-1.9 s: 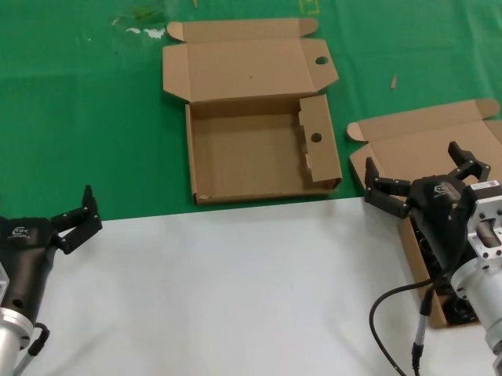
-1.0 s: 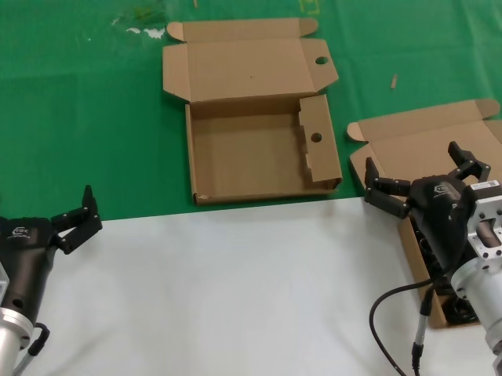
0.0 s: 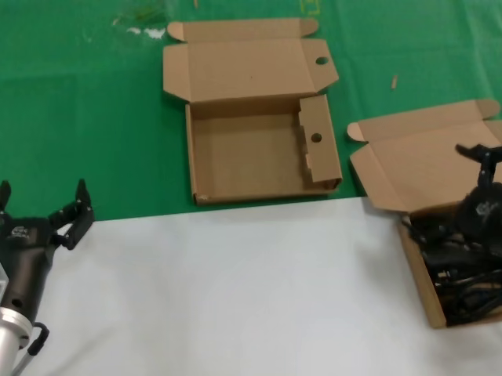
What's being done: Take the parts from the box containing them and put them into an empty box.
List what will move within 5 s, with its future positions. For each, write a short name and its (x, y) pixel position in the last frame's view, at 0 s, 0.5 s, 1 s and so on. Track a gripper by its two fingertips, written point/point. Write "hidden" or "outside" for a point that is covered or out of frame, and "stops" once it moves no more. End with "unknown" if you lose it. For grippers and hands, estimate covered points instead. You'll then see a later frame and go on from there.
bundled black power cord: (475, 249) (475, 249) (475, 249) (475, 249) (459, 231) (440, 208) (387, 174) (302, 153) (261, 150) (249, 154) (247, 168)
robot's left gripper: (4, 184)/(79, 183) (23, 178)/(65, 177) (37, 175)/(52, 175) (42, 175)/(48, 175) stops
robot's right gripper: (406, 225)/(459, 155) (479, 295)/(487, 209) (497, 295)/(490, 218) (487, 284)/(481, 225) (479, 260)/(477, 234) (478, 236)/(476, 222) (393, 187)/(392, 172) (305, 164)/(305, 150) (261, 161)/(260, 148) (247, 165)/(246, 150) (243, 158)/(243, 127)

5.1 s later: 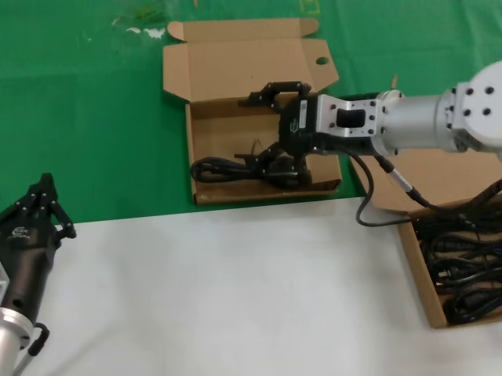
robot's left gripper: (42, 175)/(47, 174) (41, 175)/(48, 175) (33, 176)/(56, 175) (13, 180)/(73, 180) (1, 185)/(81, 184) outside/(85, 186) stops
robot's right gripper: (240, 152)/(242, 113) (237, 152)/(247, 86) (232, 153)/(260, 74) (241, 145)/(290, 73) (270, 139)/(335, 85) (317, 145)/(391, 111) (367, 162)/(447, 146) stops

